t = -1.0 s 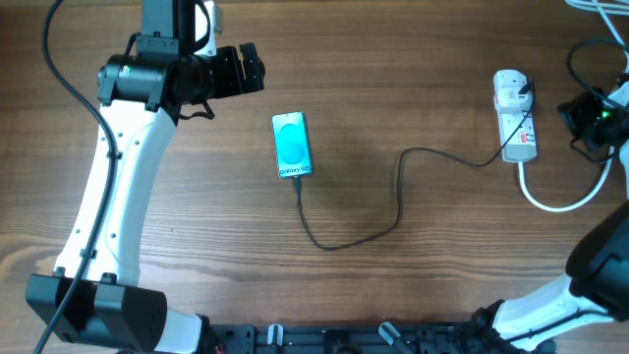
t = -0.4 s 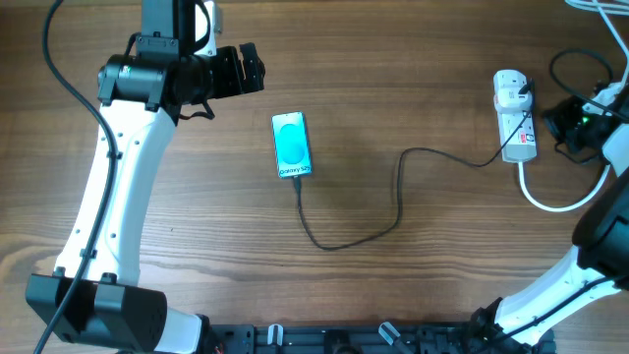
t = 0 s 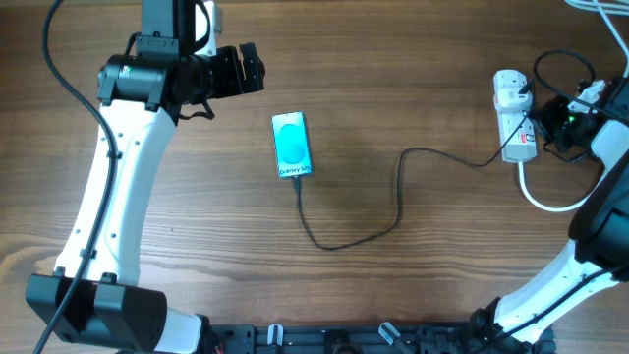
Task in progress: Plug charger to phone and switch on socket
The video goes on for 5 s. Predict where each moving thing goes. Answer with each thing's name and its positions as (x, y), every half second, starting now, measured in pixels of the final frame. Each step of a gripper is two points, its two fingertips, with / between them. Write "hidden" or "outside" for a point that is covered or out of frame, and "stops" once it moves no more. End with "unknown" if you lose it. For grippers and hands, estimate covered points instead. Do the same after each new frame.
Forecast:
robot's right gripper: (531, 114)/(531, 114) (531, 113)/(531, 113) (527, 110)/(528, 110) (528, 112)/(528, 112) (523, 114)/(524, 114) (554, 121)/(555, 121) (464, 111)/(465, 111) (406, 128)/(446, 131) (431, 110)/(481, 106) (456, 152)/(519, 137) (442, 186)/(497, 174)

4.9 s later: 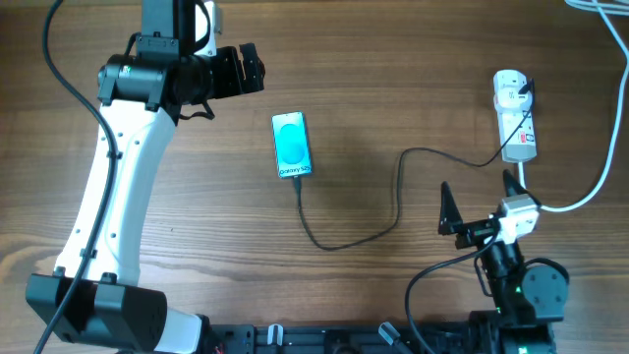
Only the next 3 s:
robot's left gripper: (213, 80)/(262, 70) (213, 80)/(262, 70) (213, 80)/(262, 70) (200, 74)/(253, 72) (192, 151)/(244, 162) (200, 182)/(251, 198) (199, 184)/(250, 200)

